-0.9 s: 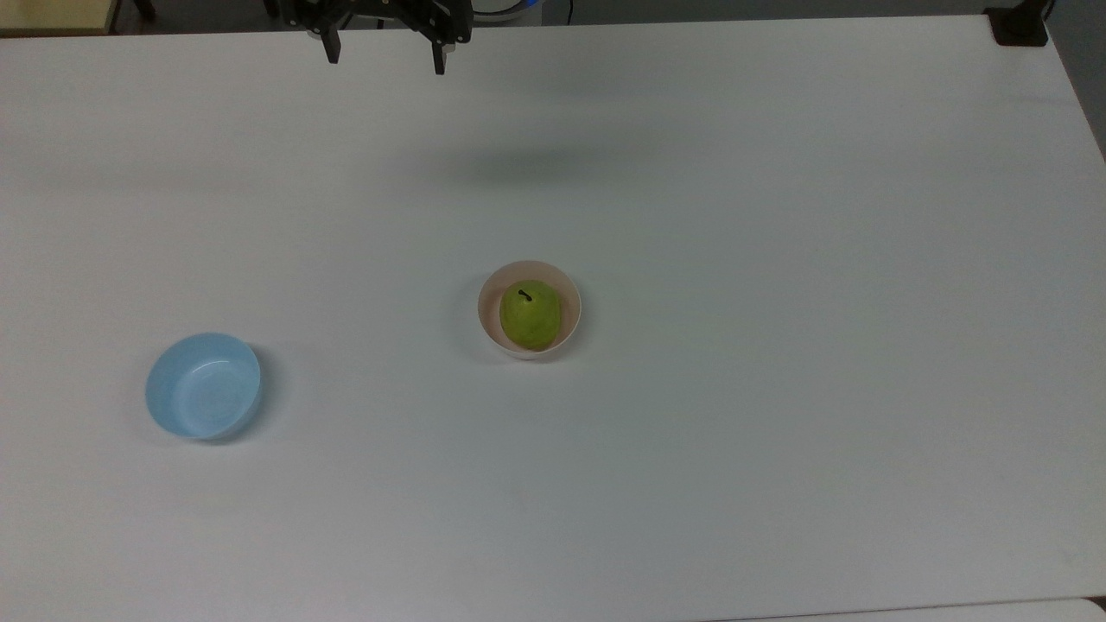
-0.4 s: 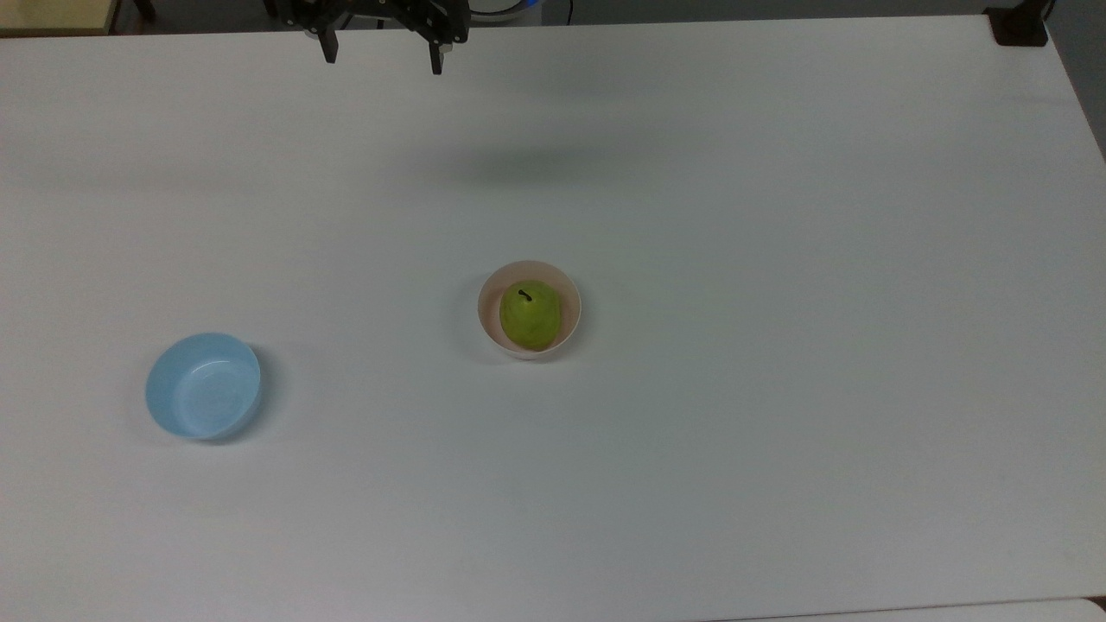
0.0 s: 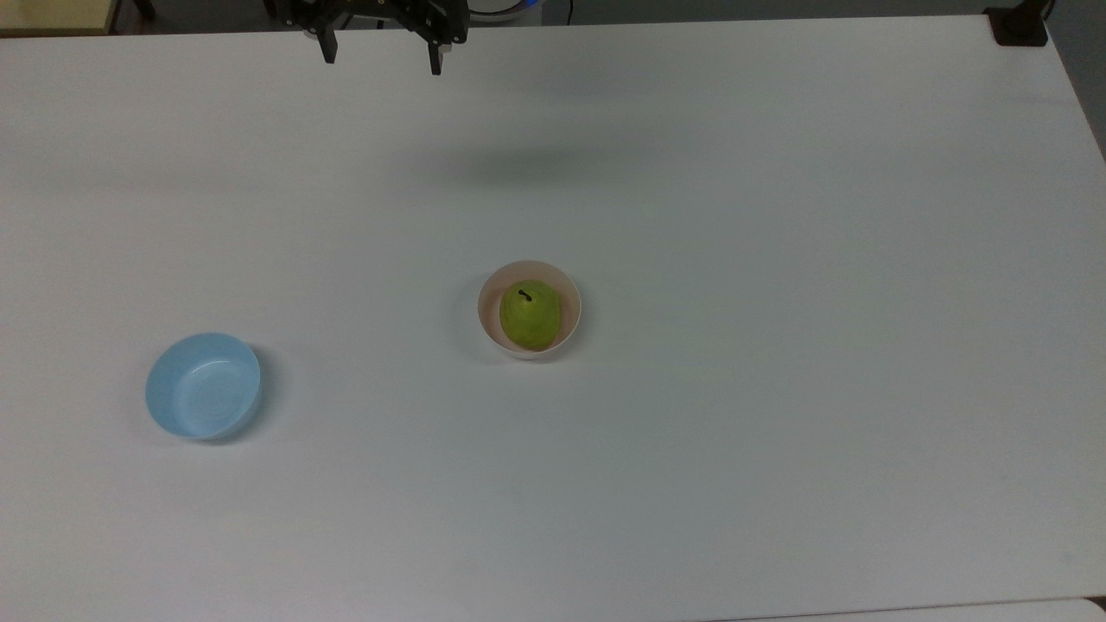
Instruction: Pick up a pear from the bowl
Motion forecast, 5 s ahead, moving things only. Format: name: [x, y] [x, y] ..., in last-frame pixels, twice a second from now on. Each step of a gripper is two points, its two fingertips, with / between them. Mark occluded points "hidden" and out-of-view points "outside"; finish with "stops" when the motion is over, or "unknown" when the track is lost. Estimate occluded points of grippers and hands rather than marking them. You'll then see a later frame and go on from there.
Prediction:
green pear: [531, 314] [531, 314] [531, 314] [531, 314] [531, 314] [531, 314] [531, 314] [532, 317] [529, 305] [491, 275] [384, 278]
gripper: [337, 59]/[433, 69] [372, 105]/[467, 111] [434, 190]/[522, 188] [468, 254]/[549, 247] [489, 290]/[567, 281] [492, 306]/[563, 297] [496, 316]/[561, 307] [505, 319]/[559, 311] [503, 307]/[559, 299] [462, 270]/[522, 266] [346, 266]/[407, 265]

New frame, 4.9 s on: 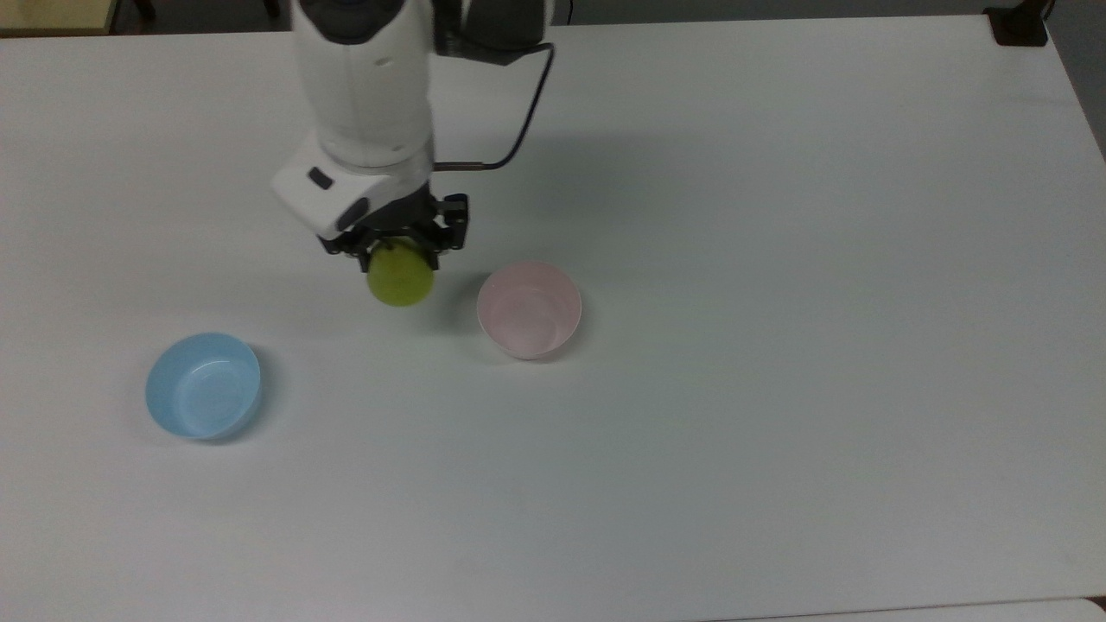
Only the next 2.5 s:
green pear: [399, 273] [330, 294] [326, 306] stops
gripper: [370, 267]/[432, 266] [298, 287]/[358, 287] [298, 305]/[354, 305] [283, 299]/[362, 299] [299, 248]/[385, 251] [361, 180]/[454, 184]

